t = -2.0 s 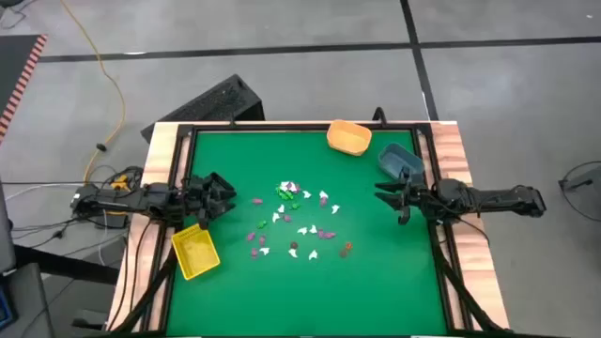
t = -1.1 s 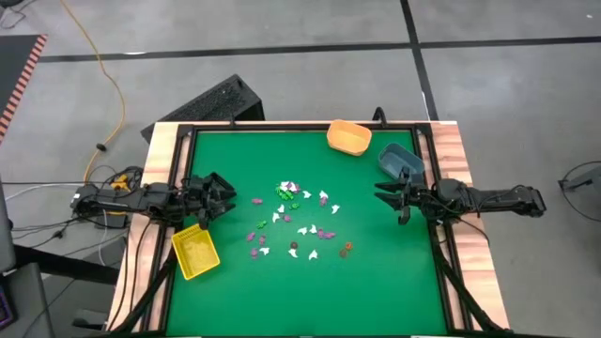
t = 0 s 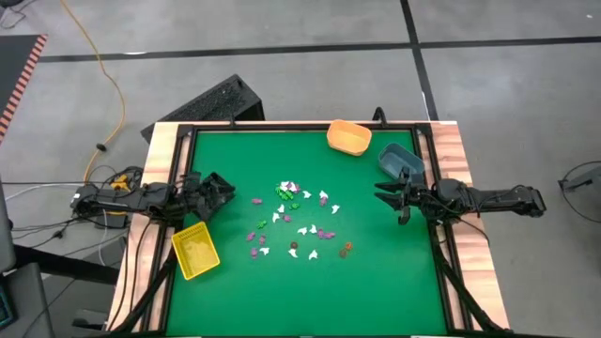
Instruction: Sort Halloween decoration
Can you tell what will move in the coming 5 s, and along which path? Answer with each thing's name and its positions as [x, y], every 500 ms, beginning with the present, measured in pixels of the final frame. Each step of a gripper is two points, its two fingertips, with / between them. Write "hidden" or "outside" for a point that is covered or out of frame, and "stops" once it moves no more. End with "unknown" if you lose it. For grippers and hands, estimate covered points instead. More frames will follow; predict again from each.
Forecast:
robot's left gripper: [234, 189]/[234, 195] [225, 171]/[226, 171] [224, 160]/[222, 166] [222, 151]/[225, 161] [217, 151]/[221, 162] stops
robot's right gripper: [371, 195]/[372, 188] [373, 190]/[373, 185] [382, 177]/[382, 170] [368, 207]/[369, 198] [358, 244]/[354, 235] [351, 253]/[347, 245] [350, 253]/[346, 245] [347, 252]/[344, 244] [344, 247]/[343, 245] [343, 243]/[343, 243] [323, 228]/[323, 228]

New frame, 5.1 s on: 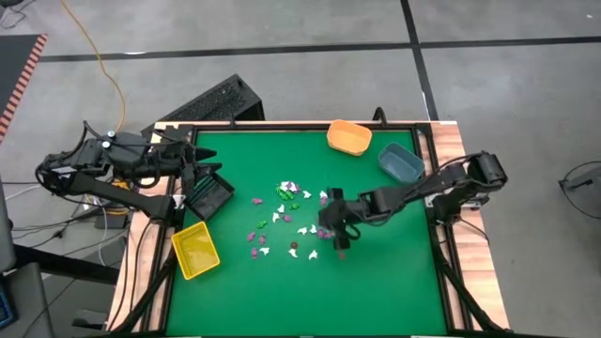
orange pumpkin decoration: hidden [296, 183] [264, 187] [233, 190] [216, 190] [220, 186] stops
robot's left gripper: [216, 154]/[221, 165] [216, 153]/[221, 165] [209, 149]/[214, 161] [207, 147]/[211, 159] [207, 147]/[211, 159] [207, 146]/[211, 158] [207, 146]/[211, 158] [207, 146]/[211, 158] [207, 146]/[211, 158] [207, 141]/[213, 152] [214, 143]/[222, 153]
robot's right gripper: [319, 222]/[319, 221] [293, 183]/[293, 183] [244, 191]/[244, 191] [217, 189]/[217, 189] [216, 189]/[216, 189] [222, 192]/[222, 191] [223, 192]/[223, 187] [223, 188]/[225, 179] [286, 147]/[286, 138] [379, 136]/[381, 127] [409, 170]/[412, 164]

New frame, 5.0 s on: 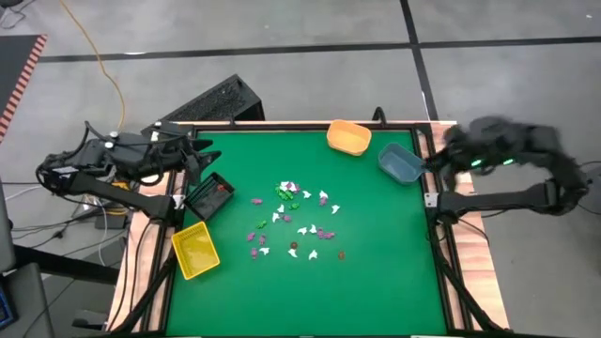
robot's left gripper: [214, 143]/[222, 153] [219, 145]/[227, 155] [219, 145]/[227, 155] [220, 146]/[227, 157] [220, 145]/[229, 155] [225, 143]/[235, 153] [224, 140]/[235, 149] [222, 138]/[234, 147] stops
robot's right gripper: [409, 170]/[412, 164] [366, 219]/[366, 212] [342, 250]/[341, 242] [333, 257]/[333, 249] [341, 256]/[343, 248] [343, 250]/[346, 241] [347, 251]/[349, 243] [345, 259]/[346, 245] [342, 262]/[339, 247] [340, 257]/[338, 242] [336, 261]/[336, 246]

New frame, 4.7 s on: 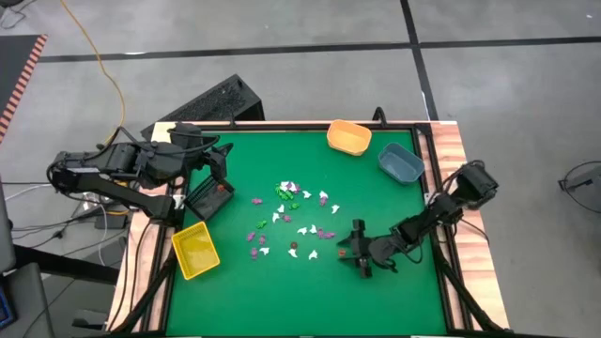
red-orange pumpkin decoration: [342, 253] [341, 252] [341, 251] [337, 244] [327, 230] [300, 200] [270, 176] [232, 183] [219, 189] stops
robot's left gripper: [221, 136]/[232, 144] [220, 136]/[232, 143] [220, 135]/[232, 143] [220, 135]/[232, 143] [219, 137]/[230, 145] [206, 130]/[217, 139] [198, 126]/[208, 136] [194, 125]/[204, 135] stops
robot's right gripper: [338, 258]/[337, 244] [337, 260]/[338, 247] [338, 254]/[339, 250] [334, 252]/[335, 248] [319, 235]/[320, 230] [291, 202]/[293, 197] [259, 176]/[261, 171] [221, 183]/[222, 178] [207, 190]/[208, 185] [213, 187]/[214, 182] [215, 194]/[216, 189]

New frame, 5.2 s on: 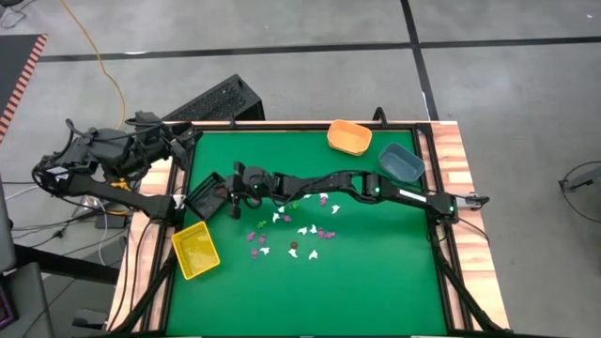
robot's left gripper: [193, 123]/[203, 132] [193, 123]/[203, 133] [193, 124]/[203, 133] [193, 124]/[203, 134] [194, 125]/[204, 134] [194, 124]/[204, 133] [203, 130]/[213, 139] [211, 134]/[222, 144] stops
robot's right gripper: [213, 191]/[214, 187] [215, 194]/[217, 184] [215, 188]/[219, 179] [243, 154]/[242, 145] [340, 126]/[341, 115] [397, 151]/[400, 143] [364, 187]/[364, 181] [324, 221]/[324, 214] [293, 246]/[292, 233] [291, 253]/[290, 239] [294, 247]/[293, 232]

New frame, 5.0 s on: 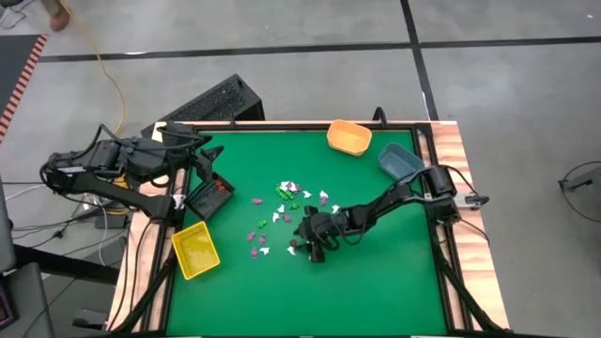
robot's right gripper: [294, 247]/[293, 232] [292, 245]/[290, 231] [290, 247]/[288, 233] [289, 246]/[289, 232] [291, 242]/[291, 237] [288, 240]/[288, 238] [283, 233]/[283, 233] [296, 249]/[296, 239] [300, 246]/[300, 233] stops

